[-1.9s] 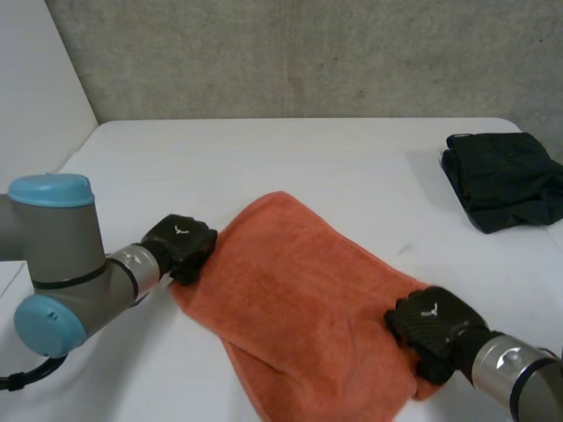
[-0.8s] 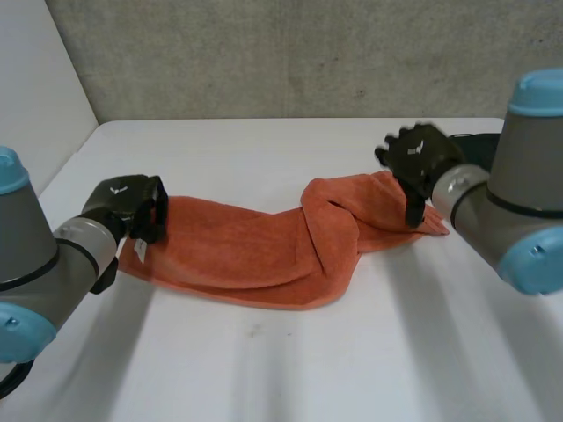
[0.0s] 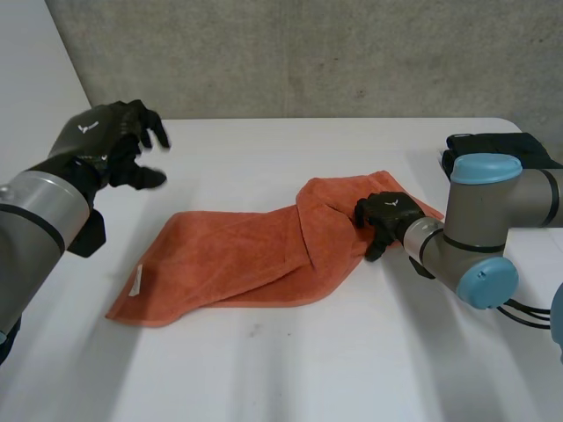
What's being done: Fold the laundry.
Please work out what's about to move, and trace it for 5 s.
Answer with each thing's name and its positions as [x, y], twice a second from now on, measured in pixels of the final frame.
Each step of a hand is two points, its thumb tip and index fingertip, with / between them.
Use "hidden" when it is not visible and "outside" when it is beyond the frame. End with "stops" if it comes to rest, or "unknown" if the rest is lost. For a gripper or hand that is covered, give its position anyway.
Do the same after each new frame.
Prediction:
orange towel: [268, 248] [277, 245] [302, 236] [327, 227] [347, 223] [347, 236] [347, 250] [310, 185] [264, 116] [286, 232] [294, 259]
left robot hand: [165, 178]/[168, 148] [173, 338]/[198, 271] [155, 277]/[172, 227] [136, 216]/[145, 184] [125, 169]/[128, 152] [143, 182]/[147, 165] [160, 194]/[166, 178] [140, 148]/[146, 134] [111, 121]/[119, 106] [143, 281]/[159, 258] [154, 267]/[170, 248]
right robot hand: [370, 258]/[359, 223] [397, 229]/[387, 210] [422, 208]/[408, 188] [446, 188]/[430, 167] [464, 174]/[446, 152] [456, 188]/[442, 167] [447, 203]/[437, 181] [444, 152]/[435, 130] [442, 115]/[429, 92] [429, 270]/[406, 247] [428, 268]/[409, 251]

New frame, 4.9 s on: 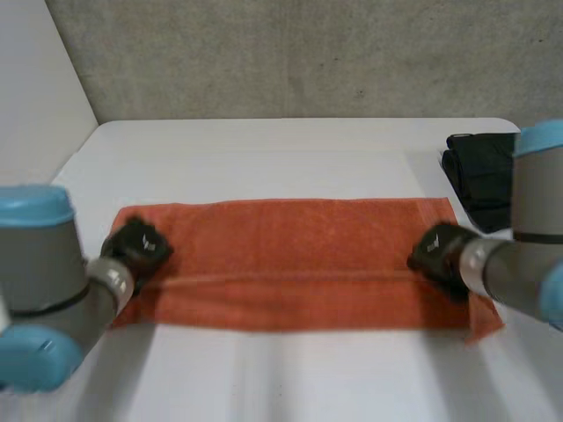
orange towel: [295, 266] [291, 235] [296, 232] [296, 233] [329, 239] [370, 247] [332, 249] [302, 250] [315, 251] [316, 253] [326, 253]
left robot hand: [150, 281]/[167, 262] [173, 208]/[183, 192] [168, 198]/[186, 138] [141, 233]/[161, 161] [141, 250]/[162, 176] [150, 261]/[170, 186] [148, 261]/[169, 185] [164, 260]/[185, 181] [196, 261]/[216, 181] [216, 249]/[234, 161] [219, 224]/[232, 133]
right robot hand: [433, 283]/[413, 265] [409, 210]/[396, 194] [443, 156]/[430, 125] [463, 252]/[441, 199] outside outside [227, 230]/[206, 209] [277, 236]/[256, 212] [359, 246]/[340, 216] [397, 229]/[376, 196] [382, 227]/[361, 170]

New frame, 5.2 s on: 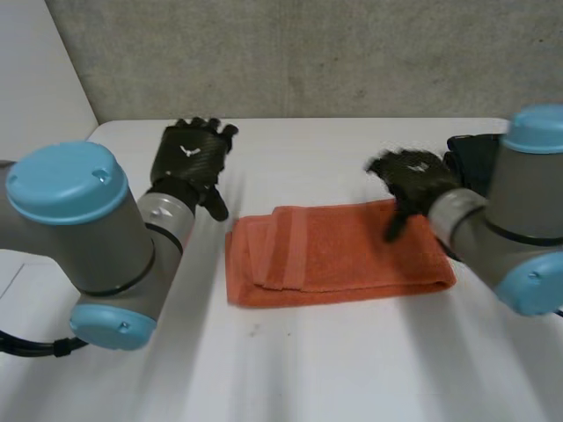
orange towel: [336, 253] [336, 252] [308, 253] [294, 259] [295, 259] [294, 259] [293, 259] [291, 256] [304, 244] [379, 215] [454, 186]
left robot hand: [223, 218]/[235, 129] [225, 244]/[241, 158] [219, 233]/[230, 145] [234, 247]/[243, 165] [264, 277]/[276, 201] [257, 248]/[276, 162] [250, 219]/[276, 123] [246, 200]/[275, 98] [246, 198]/[272, 97] [246, 201]/[270, 101] [245, 203]/[268, 105]
right robot hand: [389, 238]/[369, 169] [436, 279]/[428, 252] [341, 234]/[314, 195] [293, 295]/[252, 229] [318, 291]/[297, 226] [318, 299]/[295, 232] [319, 306]/[294, 239] [317, 300]/[292, 240] [328, 270]/[306, 229] [404, 237]/[385, 199] [480, 205]/[464, 170]

